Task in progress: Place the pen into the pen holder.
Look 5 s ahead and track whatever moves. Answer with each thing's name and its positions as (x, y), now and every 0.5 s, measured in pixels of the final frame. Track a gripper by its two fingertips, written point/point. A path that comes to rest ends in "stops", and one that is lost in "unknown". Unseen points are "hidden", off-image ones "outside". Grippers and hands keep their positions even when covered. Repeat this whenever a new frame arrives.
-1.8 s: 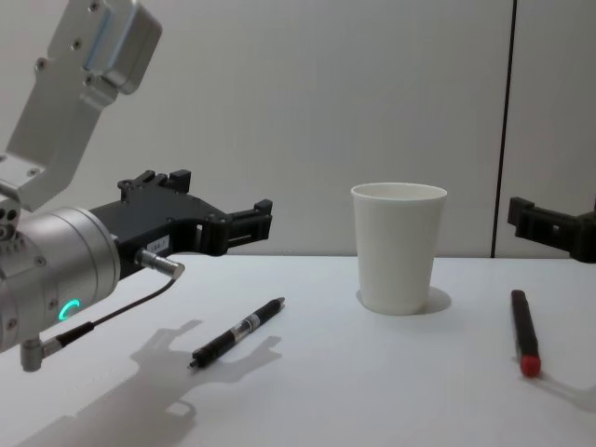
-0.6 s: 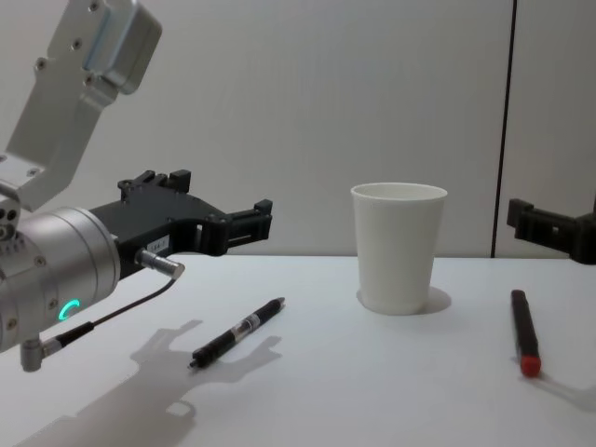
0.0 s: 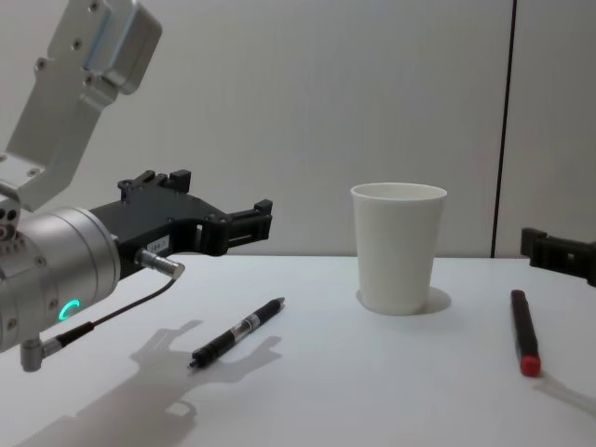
right gripper: (527, 242)/(594, 232) (527, 247)/(594, 239) (505, 266)/(587, 258) (486, 284)/(577, 277) (475, 301)/(565, 293) (464, 317)/(553, 308) (472, 319)/(546, 312) (477, 319)/(540, 313) (481, 319)/(535, 314) (485, 318)/(529, 314) (494, 317)/(511, 313)

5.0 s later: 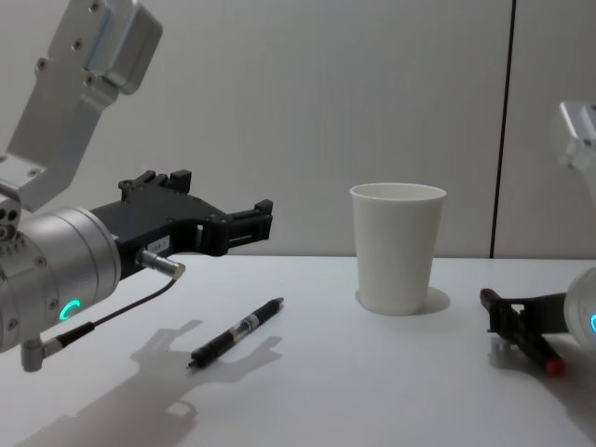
black marker with red ends: (521, 332) (521, 331) (529, 285) (546, 217) (548, 122) (505, 106) (462, 89) (424, 81) (405, 104) (390, 141) (385, 209)
right gripper: (494, 317)/(511, 313) (493, 316)/(510, 312) (504, 274)/(521, 270) (525, 210)/(540, 206) (529, 111)/(544, 107) (487, 96)/(501, 92) (444, 80)/(459, 76) (407, 73)/(421, 69) (389, 96)/(403, 93) (372, 116)/(391, 114) (357, 120)/(400, 121)

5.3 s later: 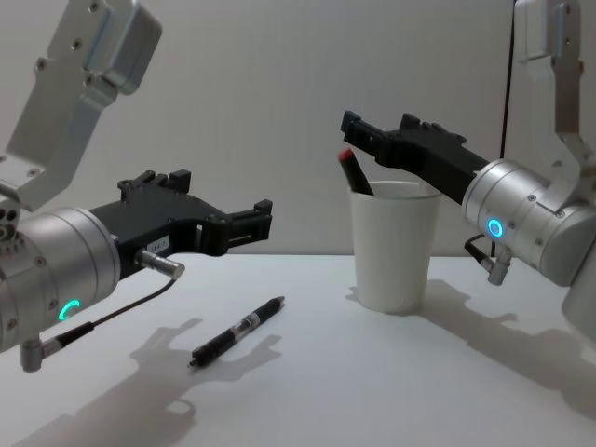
left gripper: (183, 182)/(265, 216) (183, 182)/(265, 216) (183, 182)/(265, 216) (183, 182)/(265, 216) (183, 182)/(265, 216) (183, 182)/(265, 216) (183, 182)/(265, 216) (186, 184)/(268, 219) (188, 218)/(269, 248) (177, 256)/(257, 281) (174, 287)/(252, 309)
right gripper: (347, 122)/(407, 123) (375, 106)/(440, 112) (423, 102)/(491, 114) (441, 123)/(511, 131) (474, 163)/(550, 165) (496, 189)/(575, 185) (515, 210)/(594, 204) stops

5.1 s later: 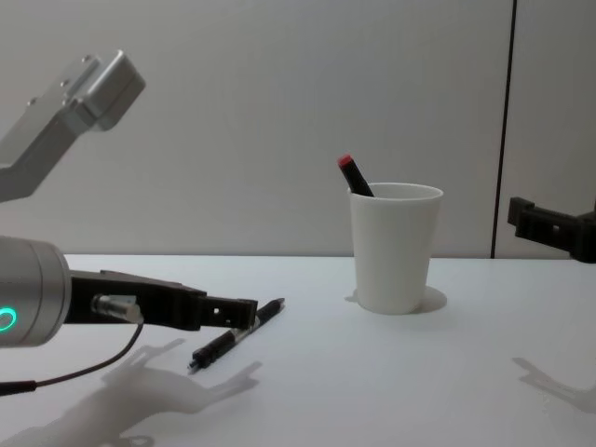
black and clear click pen: (237, 333) (237, 333) (237, 333) (237, 333) (237, 333) (239, 334) (241, 335) (241, 313) (243, 248) (243, 164) (256, 97)
left gripper: (174, 292)/(251, 314) (183, 307)/(259, 328) (189, 316)/(265, 336) (191, 321)/(266, 341) (197, 325)/(261, 343) (215, 332)/(245, 340) (224, 335)/(237, 340) (225, 313)/(237, 318) (226, 252)/(237, 255) (226, 173)/(237, 175) (238, 111)/(248, 113)

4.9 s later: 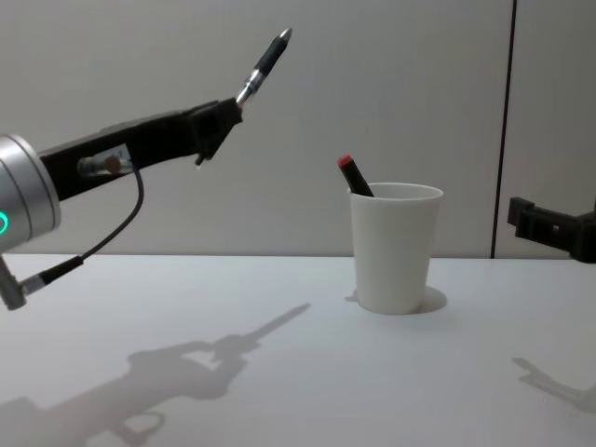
black and clear click pen: (244, 97) (306, 100) (368, 103) (398, 118) (417, 124) (431, 123) (437, 120) stops
left gripper: (226, 110)/(237, 112) (283, 114)/(294, 117) (341, 118)/(351, 123) (366, 131)/(378, 136) (382, 137)/(396, 143) (395, 136)/(409, 143) (401, 134)/(415, 141) stops
right gripper: (515, 210)/(594, 204) (515, 210)/(594, 204) (515, 210)/(594, 204) (515, 210)/(594, 204) (515, 210)/(594, 204) (515, 210)/(594, 204) (516, 208)/(594, 204) (519, 188)/(586, 201) (525, 152)/(571, 190) (524, 90)/(550, 157) (503, 35)/(518, 120)

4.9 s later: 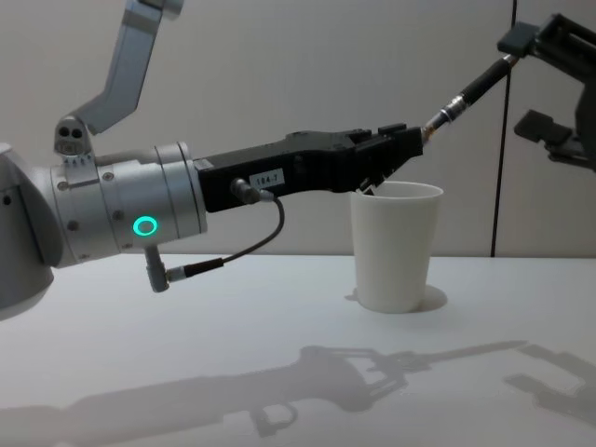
black and clear click pen: (440, 120) (440, 120) (440, 120) (440, 120) (439, 118) (438, 114) (438, 114) (438, 114) (456, 106) (486, 81) (497, 58)
left gripper: (403, 134)/(417, 141) (403, 134)/(417, 141) (403, 134)/(417, 141) (403, 134)/(417, 141) (403, 134)/(417, 141) (403, 134)/(418, 141) (398, 134)/(424, 143) (388, 133)/(437, 145) (384, 132)/(442, 146) stops
right gripper: (508, 39)/(523, 123) (482, 25)/(499, 111) (467, 29)/(490, 110) (459, 34)/(482, 105) (462, 52)/(475, 90) (467, 62)/(470, 79) (467, 62)/(471, 79) (467, 62)/(471, 79) (482, 56)/(485, 73) (509, 31)/(512, 48) (521, 7)/(523, 24)

